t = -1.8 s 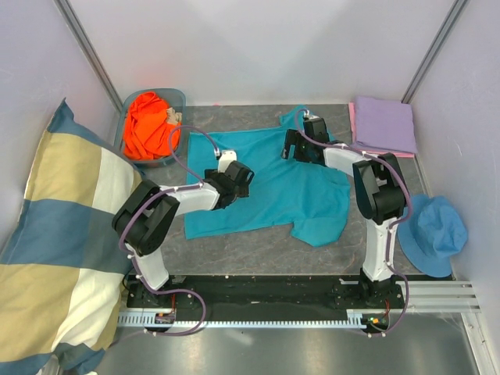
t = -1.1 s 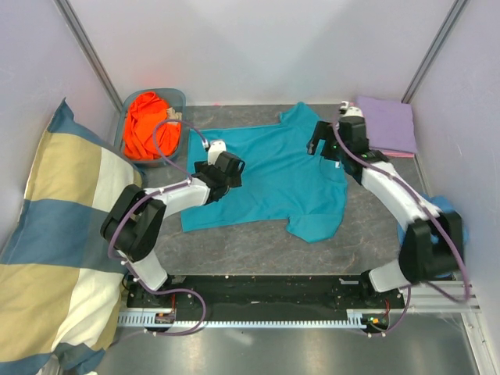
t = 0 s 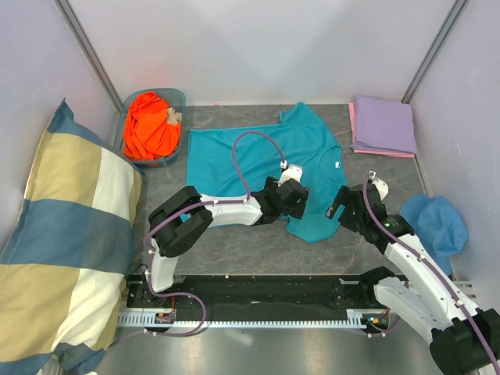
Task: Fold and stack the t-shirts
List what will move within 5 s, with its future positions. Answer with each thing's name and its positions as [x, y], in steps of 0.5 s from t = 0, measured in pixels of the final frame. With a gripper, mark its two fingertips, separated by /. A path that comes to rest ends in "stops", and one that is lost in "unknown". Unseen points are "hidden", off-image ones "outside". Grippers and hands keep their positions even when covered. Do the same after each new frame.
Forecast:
robot's left gripper: [276, 199]/[300, 207] [271, 201]/[294, 209] [270, 201]/[294, 208] [269, 201]/[293, 208] [269, 201]/[293, 208] [269, 201]/[292, 208] [268, 201]/[291, 208] [260, 197]/[284, 201] [259, 196]/[283, 200] [264, 200]/[288, 205] [264, 200]/[288, 205]
robot's right gripper: [328, 211]/[351, 223] [322, 222]/[344, 234] [317, 223]/[338, 235] [311, 219]/[331, 231] [312, 215]/[330, 227] [305, 210]/[322, 222] [300, 202]/[316, 214] [293, 194]/[307, 205] [293, 186]/[311, 195] [309, 200]/[329, 209] [316, 223]/[334, 231]

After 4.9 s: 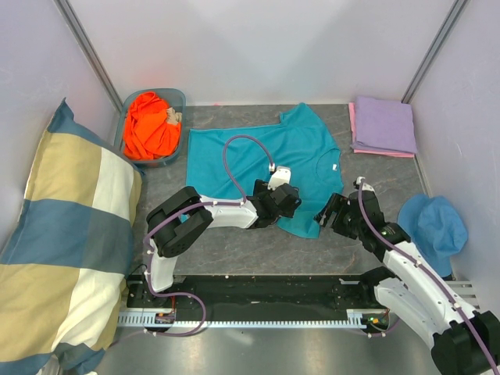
robot's left gripper: [264, 200]/[288, 205] [264, 200]/[288, 205] [264, 200]/[288, 205] [264, 200]/[288, 205] [257, 202]/[281, 208] [218, 222]/[244, 223] [180, 228]/[203, 216] [181, 231]/[200, 221] [182, 232]/[197, 224] [183, 230]/[188, 227] [186, 225]/[186, 225]
robot's right gripper: [315, 218]/[334, 226] [314, 234]/[329, 241] [308, 229]/[320, 235] [307, 229]/[312, 231] [312, 236]/[312, 236] [316, 237]/[316, 237] [316, 233]/[316, 233] stops

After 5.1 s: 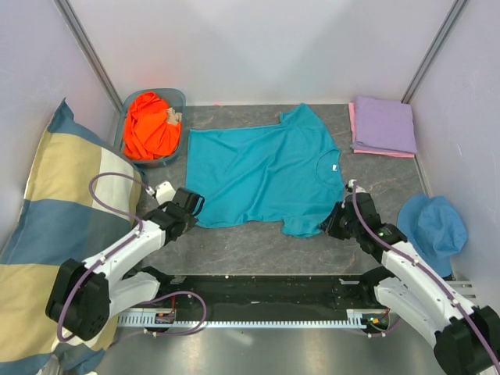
robot's left gripper: [187, 221]/[187, 221] [188, 211]/[188, 211] [185, 212]/[185, 212] [189, 197]/[189, 197] [192, 183]/[192, 183] [191, 184]/[191, 184] [191, 191]/[191, 191] [191, 183]/[191, 183] [193, 179]/[193, 179] [173, 179]/[192, 163] [183, 196]/[203, 181]
robot's right gripper: [319, 227]/[319, 227] [342, 202]/[342, 202] [351, 215]/[351, 215] [342, 209]/[342, 209] [336, 196]/[336, 196] [339, 181]/[339, 181] [337, 174]/[337, 174] [338, 168]/[338, 168] [338, 165]/[338, 165] [337, 154]/[354, 160] [318, 182]/[334, 188]

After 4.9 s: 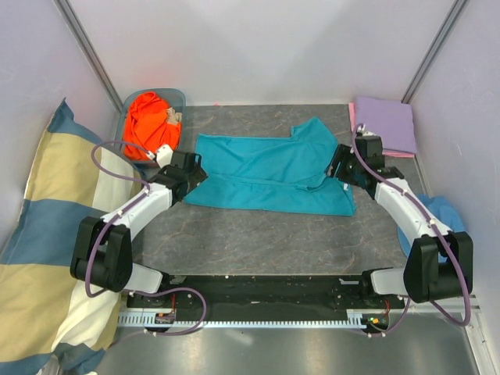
teal t-shirt: [274, 170] [274, 170] [274, 170] [274, 170] [273, 170] [273, 170] [273, 170] [274, 171] [275, 174] [274, 187] [274, 203]
robot's left gripper: [180, 190]/[200, 175] [184, 196]/[205, 181] [185, 195]/[206, 181] [186, 195]/[207, 181] [187, 195]/[207, 181] [186, 196]/[206, 182] [189, 197]/[210, 183] [207, 190]/[229, 180] [209, 193]/[231, 183] [211, 215]/[233, 205] [201, 239]/[224, 229]
robot's right gripper: [326, 171]/[342, 177] [302, 187]/[315, 193] [295, 186]/[312, 194] [293, 184]/[310, 192] [289, 166]/[306, 174] [286, 147]/[305, 152] [306, 164]/[328, 170] [302, 188]/[324, 195] [300, 197]/[320, 203] [305, 212]/[327, 220] [314, 214]/[337, 223]

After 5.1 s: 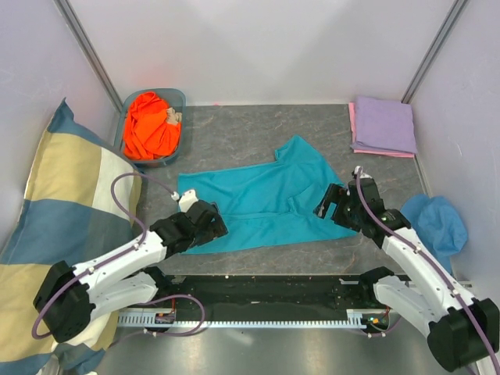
robot's left gripper: [201, 237]/[225, 227] [210, 190]/[236, 182] [207, 206]/[233, 199] [207, 210]/[232, 204] [207, 210]/[232, 204] [202, 206]/[227, 199] [186, 176]/[207, 165] [174, 179]/[192, 167] [174, 179]/[189, 168] [176, 175]/[187, 167] [182, 171]/[182, 171]
robot's right gripper: [315, 211]/[337, 220] [297, 143]/[320, 148] [293, 135]/[313, 135] [291, 139]/[307, 137] [294, 141]/[303, 140] [295, 144]/[295, 144] stops

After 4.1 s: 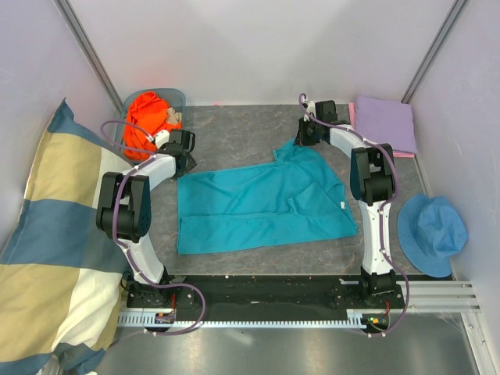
robot's left gripper: [175, 176]/[188, 167] [179, 172]/[184, 169] [182, 172]/[182, 172] [181, 173]/[181, 173] [186, 168]/[186, 168] [189, 164]/[189, 164] [193, 154]/[193, 154] [189, 177]/[189, 177] [185, 178]/[185, 178] [184, 188]/[184, 188] [184, 202]/[184, 202]
robot's right gripper: [295, 145]/[295, 145] [295, 145]/[295, 145] [295, 145]/[295, 145] [304, 152]/[304, 152] [320, 142]/[320, 142] [331, 150]/[331, 150] [336, 155]/[336, 155] [337, 165]/[337, 165] [336, 187]/[336, 187] [338, 191]/[338, 191] [337, 202]/[337, 202]

